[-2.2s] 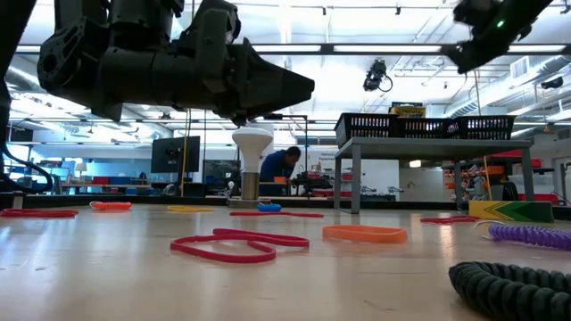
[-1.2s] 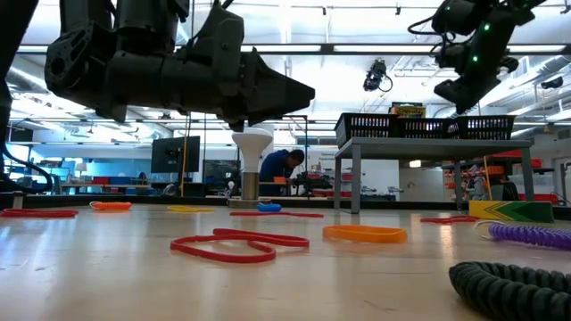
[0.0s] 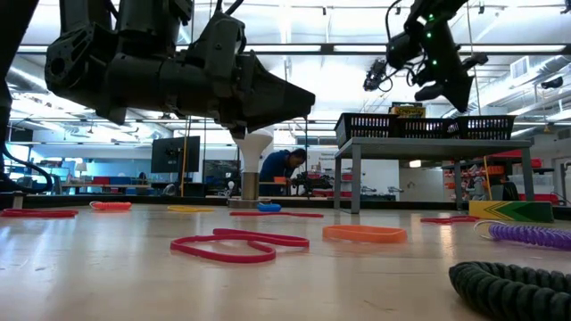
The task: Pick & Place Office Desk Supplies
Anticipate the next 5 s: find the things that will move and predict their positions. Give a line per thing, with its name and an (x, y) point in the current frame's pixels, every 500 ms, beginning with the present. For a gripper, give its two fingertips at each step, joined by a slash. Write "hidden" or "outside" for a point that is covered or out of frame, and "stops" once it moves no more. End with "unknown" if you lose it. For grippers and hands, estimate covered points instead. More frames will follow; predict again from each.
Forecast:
purple coil band: (530, 235) (530, 235) (530, 235) (530, 235) (530, 235) (530, 235) (530, 235) (528, 235) (522, 234) (505, 234) (448, 121)
robot's left gripper: (308, 107)/(312, 98) (308, 108)/(312, 99) (308, 109)/(312, 99) (307, 119)/(310, 110) (303, 138)/(305, 135) (294, 155)/(294, 154) (290, 158)/(290, 158) (292, 155)/(292, 154) stops
robot's right gripper: (464, 112)/(464, 111) (457, 117)/(466, 110) (450, 114)/(463, 109) (456, 88)/(456, 88) (436, 94)/(436, 95) (452, 145)/(452, 145) (505, 145)/(502, 146) outside/(557, 205) outside/(550, 238) (547, 237)/(540, 235) (482, 111)/(478, 111)

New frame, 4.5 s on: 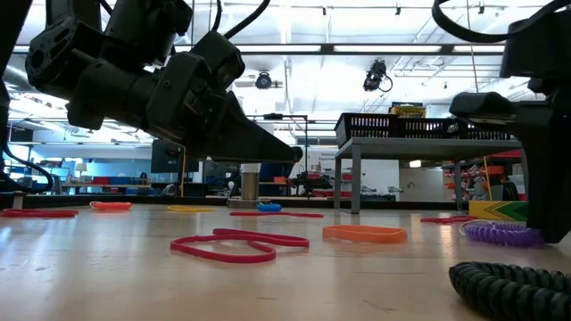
purple coil band: (505, 234) (448, 121) (402, 99) (360, 99) hidden hidden hidden hidden hidden hidden hidden
robot's left gripper: (292, 155)/(292, 154) (293, 153)/(293, 152) (293, 153)/(293, 152) (293, 153)/(293, 152) (293, 153)/(293, 152) (293, 152)/(293, 151) (296, 143)/(296, 142) (305, 132)/(305, 131) (117, 171)/(116, 171) (26, 204)/(23, 209) (9, 215)/(3, 220)
robot's right gripper: (547, 237)/(540, 235) (482, 111)/(478, 111) (372, 67)/(371, 67) (362, 93)/(363, 92) (366, 116)/(366, 115) (369, 106)/(371, 102) (381, 96)/(381, 96) (391, 95)/(391, 95) stops

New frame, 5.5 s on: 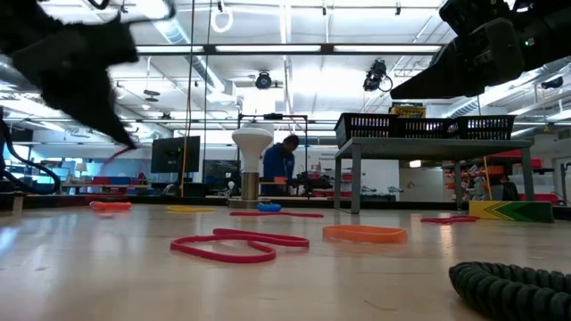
red rubber band: (112, 167) (184, 161) (256, 155) (328, 150) (346, 154) (328, 148) (320, 167) (359, 132) (420, 96) (462, 90) (458, 111)
robot's left gripper: (131, 151)/(131, 151) (238, 129)/(238, 129) (313, 114)/(313, 113) (329, 114)/(329, 113) (329, 112)/(329, 112) (330, 104)/(330, 104) (302, 96)/(303, 87) (231, 124)/(231, 119) (227, 126)/(227, 121) stops
robot's right gripper: (391, 94)/(391, 94) (392, 93)/(392, 93) (385, 90)/(383, 92) (353, 114)/(349, 123) (328, 124)/(327, 134) (312, 128)/(311, 130) (314, 136)/(314, 137) (331, 113)/(331, 113) (410, 57)/(410, 57) (448, 71)/(448, 71) (451, 111)/(454, 109)

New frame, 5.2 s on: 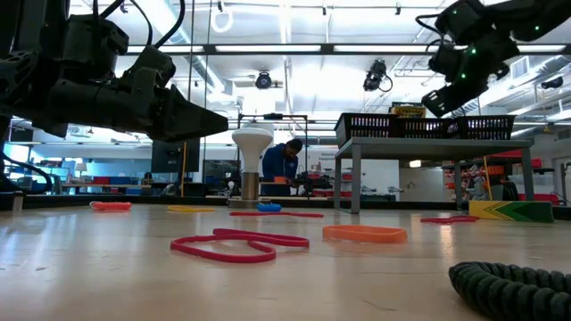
tan rubber band: hidden hidden hidden hidden hidden hidden hidden hidden (481, 65) (455, 65) (476, 92)
robot's left gripper: (227, 126)/(227, 122) (235, 122)/(235, 117) (261, 134)/(260, 129) (260, 130)/(259, 129) (265, 151)/(265, 151) (264, 155)/(263, 155) (262, 159)/(262, 159) (260, 163)/(260, 162) (267, 155)/(267, 155) stops
robot's right gripper: (446, 111)/(455, 106) (463, 100)/(473, 96) (441, 104)/(441, 104) (472, 131)/(471, 131) outside outside outside outside (476, 38)/(476, 38) (449, 50)/(449, 50) (468, 83)/(468, 83)

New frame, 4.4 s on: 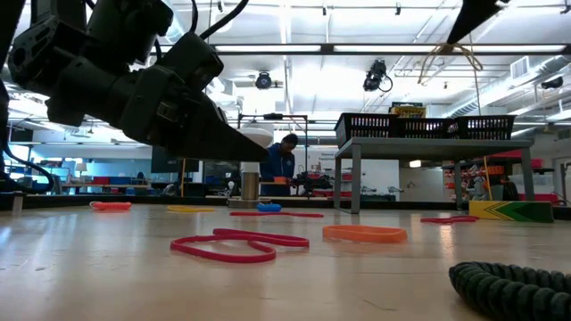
tan rubber band: (450, 60) (477, 87) (468, 113) hidden hidden hidden hidden hidden hidden hidden hidden
robot's left gripper: (267, 156)/(266, 156) (267, 156)/(266, 156) (266, 157)/(266, 157) (267, 158)/(267, 158) (268, 158)/(268, 158) (269, 155)/(270, 154) (270, 155)/(270, 154) (271, 161)/(271, 161) (240, 171)/(241, 171) (238, 177)/(244, 179) (236, 182)/(240, 187)
robot's right gripper: (449, 44)/(449, 44) (469, 79)/(469, 79) (467, 106)/(468, 106) (464, 111)/(470, 105) (418, 72)/(419, 72) (372, 76)/(372, 76) (405, 101)/(405, 101) (399, 107)/(399, 108) stops

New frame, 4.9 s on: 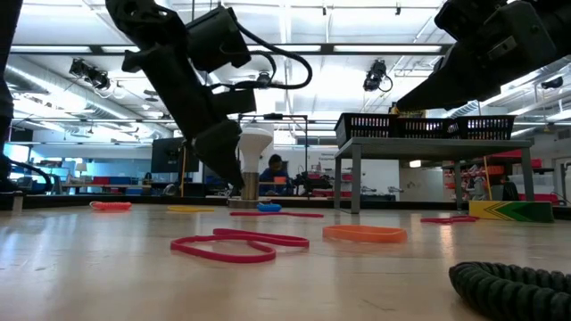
blue coil band: (269, 208) (269, 208) (269, 208) (269, 208) (275, 205) (287, 194) (278, 183) (293, 150) (306, 118) (306, 118) (325, 102)
robot's left gripper: (237, 182)/(242, 186) (243, 185)/(247, 188) (275, 184)/(281, 186) (270, 207)/(277, 209) (281, 203)/(281, 203) (290, 186)/(290, 186) (281, 172)/(281, 172) (290, 136)/(290, 135) (300, 97)/(300, 96) stops
robot's right gripper: (398, 105)/(398, 105) (398, 105)/(398, 105) (398, 105)/(398, 105) (398, 105)/(398, 106) (398, 105)/(398, 106) (398, 105)/(398, 106) (398, 105)/(397, 105) (391, 78)/(390, 78) (360, 116)/(353, 110) (316, 100)/(312, 99) (317, 104)/(317, 104)

